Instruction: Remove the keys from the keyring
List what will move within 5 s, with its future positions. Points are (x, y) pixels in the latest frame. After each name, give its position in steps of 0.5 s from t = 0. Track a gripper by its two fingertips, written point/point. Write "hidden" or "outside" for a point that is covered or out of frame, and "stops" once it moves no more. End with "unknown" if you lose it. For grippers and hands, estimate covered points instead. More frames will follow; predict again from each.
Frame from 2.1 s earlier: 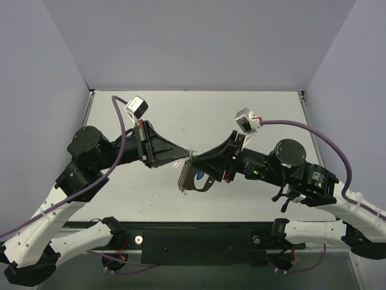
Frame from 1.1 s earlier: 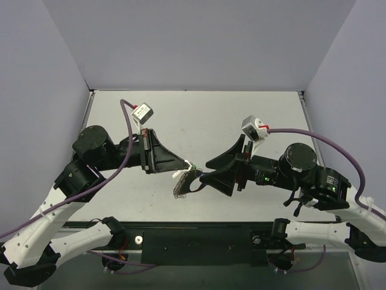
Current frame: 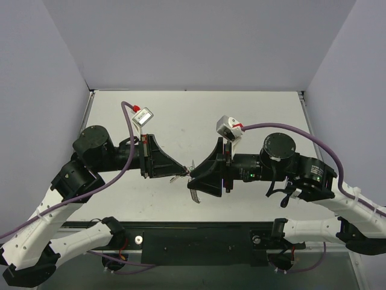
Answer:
metal keyring plate with blue and green tags: (194, 183) (192, 188) (187, 194) (186, 193) (191, 198) (186, 193) (185, 185) (182, 170) (183, 182) (183, 173) (184, 175)
small silver key: (176, 178) (175, 179) (174, 181) (173, 183) (174, 183) (172, 178) (171, 176) (173, 168) stops
robot's left gripper: (186, 170)/(186, 170) (185, 172)/(185, 172) (184, 173)/(184, 173) (184, 174)/(184, 174) (186, 176)/(186, 176) (181, 170)/(181, 170) (179, 168)/(179, 168) (179, 161)/(179, 161) stops
robot's right gripper: (188, 183)/(190, 176) (186, 182)/(188, 174) (185, 177)/(185, 176) (185, 179)/(185, 179) (188, 183)/(188, 183) (198, 190)/(198, 190) (194, 179)/(195, 176) (192, 174)/(196, 169) (187, 169)/(191, 164) (183, 167)/(187, 162) (184, 165)/(186, 162)

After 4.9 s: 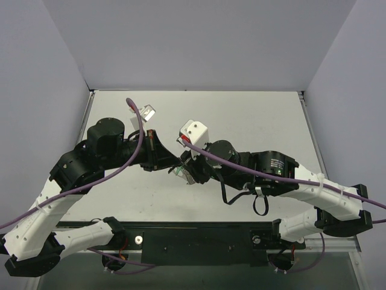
metal keyring plate with blue and green tags: (184, 173) (184, 185) (186, 180) (186, 180) stops
small silver key: (173, 168) (173, 168) (173, 168) (174, 169) (176, 170) (179, 171) (180, 171) stops
robot's left gripper: (180, 161)/(180, 161) (180, 162)/(180, 162) (181, 161)/(181, 161) (181, 161)/(181, 161) (184, 165)/(184, 165) (188, 163)/(188, 163) stops
robot's right gripper: (184, 164)/(187, 161) (183, 165)/(183, 165) (184, 165)/(185, 163) (184, 164)/(184, 164) (186, 170)/(186, 170) (189, 177)/(189, 177) (199, 181)/(207, 171) (193, 176)/(199, 167) (197, 166)/(202, 158) (192, 172)/(195, 165) (189, 167)/(191, 163)

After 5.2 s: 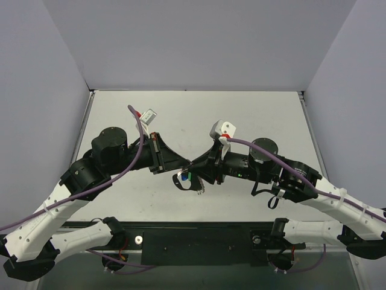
metal keyring plate with blue and green tags: (189, 181) (193, 178) (197, 189) (238, 216) (239, 217) (239, 218) (238, 218) (236, 216) (229, 206) (216, 193) (202, 180)
small silver key: (182, 171) (182, 170) (184, 169) (184, 170) (183, 185) (178, 189) (174, 191) (173, 192) (170, 191) (166, 189) (162, 186)
robot's left gripper: (190, 162)/(190, 162) (189, 162)/(189, 162) (191, 160)/(191, 160) (192, 163)/(192, 163) (188, 179)/(188, 179) (184, 182)/(184, 182) (179, 184)/(179, 184) (178, 185)/(178, 185) (176, 187)/(176, 187) (171, 188)/(171, 188) (163, 184)/(163, 184)
robot's right gripper: (189, 167)/(191, 164) (191, 165)/(191, 165) (196, 168)/(196, 168) (206, 172)/(206, 172) (230, 177)/(235, 178) (236, 198)/(252, 203) (243, 203)/(254, 211) (234, 198)/(242, 204) (214, 181)/(222, 186) (179, 166)/(186, 170) (186, 164)/(197, 166)

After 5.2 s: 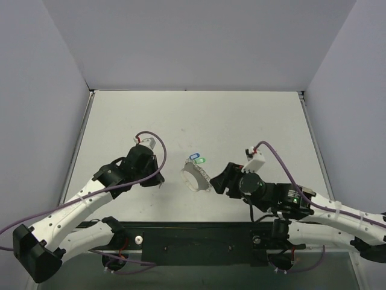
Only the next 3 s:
small silver key: (160, 184) (158, 186) (153, 186) stops
robot's left gripper: (162, 179)/(162, 179) (143, 168)/(159, 167) (126, 151)/(147, 149) (107, 169)/(128, 167) stops
robot's right gripper: (211, 181)/(223, 182) (224, 193)/(238, 194) (222, 190)/(236, 190) (234, 178)/(251, 180) (250, 172)/(268, 174) (270, 178)/(284, 181) (268, 180)/(282, 182)

